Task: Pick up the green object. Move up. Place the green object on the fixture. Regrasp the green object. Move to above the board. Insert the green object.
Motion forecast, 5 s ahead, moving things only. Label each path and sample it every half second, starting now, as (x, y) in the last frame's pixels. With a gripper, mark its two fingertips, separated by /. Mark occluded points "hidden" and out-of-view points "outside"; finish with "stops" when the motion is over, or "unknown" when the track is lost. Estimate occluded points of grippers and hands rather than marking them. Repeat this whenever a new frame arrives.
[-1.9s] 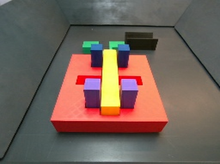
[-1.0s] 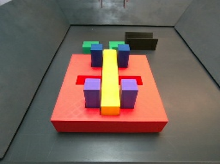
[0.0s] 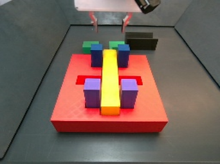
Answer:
gripper: (122, 31)/(98, 31) (119, 36)/(94, 37) (118, 41)/(93, 42) (117, 47)/(93, 48) (116, 51)/(93, 53) (115, 55)/(92, 56) stops

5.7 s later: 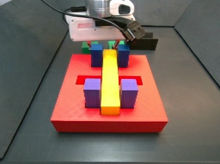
green arch-shaped block: (103, 50) (103, 47) (103, 45) (103, 42) (113, 34) (124, 26) (133, 18) (139, 21) (144, 23) (148, 26) (148, 28)
gripper: (109, 55)/(99, 56) (109, 55)/(99, 55) (107, 56)/(97, 56) (108, 48)/(97, 49) (113, 38)/(102, 39) (129, 22)/(118, 23) (141, 16)/(130, 17) (147, 17)/(137, 19) (154, 18)/(143, 20) (159, 21)/(148, 22) (157, 24)/(147, 25)

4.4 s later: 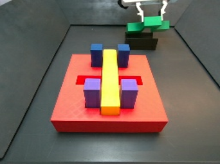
green arch-shaped block: (148, 25) (148, 28) (147, 30) (144, 32) (144, 34) stops
gripper: (157, 21)/(147, 22) (158, 24)/(148, 25) (155, 26)/(145, 27) (151, 28)/(141, 29) (155, 30)/(137, 31) (158, 21)/(136, 22) (161, 13)/(137, 12) (162, 16)/(139, 11) (173, 18)/(147, 13) (180, 21)/(152, 16) (179, 22)/(153, 18)

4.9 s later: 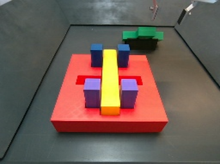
gripper: (179, 22)/(153, 18) (179, 21)/(153, 18) (178, 17)/(153, 20) (175, 15)/(149, 16) (170, 24)/(147, 20) (166, 21)/(142, 18) (163, 25)/(139, 26) (158, 31)/(136, 32) (156, 32)/(134, 33) (155, 33)/(133, 34) (149, 33)/(139, 34)

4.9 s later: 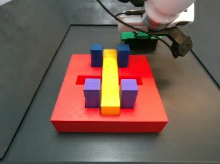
green arch-shaped block: (142, 34) (142, 34) (142, 34) hidden hidden hidden hidden (142, 0) (135, 1) (128, 1) (130, 10)
gripper: (149, 33)/(139, 34) (149, 34)/(139, 34) (149, 32)/(139, 32) (149, 30)/(139, 30) outside outside outside outside outside outside outside

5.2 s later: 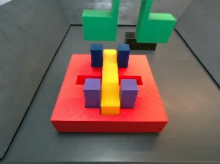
green arch-shaped block: (129, 15) (123, 38) (116, 45) (105, 52) (105, 55) (112, 56) (110, 59) (111, 66) (110, 66) (111, 65) (111, 63)
gripper: outside (134, 22)/(113, 22) (128, 27)/(108, 27) (112, 41)/(93, 42) (118, 42)/(99, 43) (119, 42)/(100, 43) (119, 47)/(102, 48) (120, 54)/(102, 55) (119, 54)/(102, 54) (119, 52)/(102, 52) (119, 49)/(102, 49)

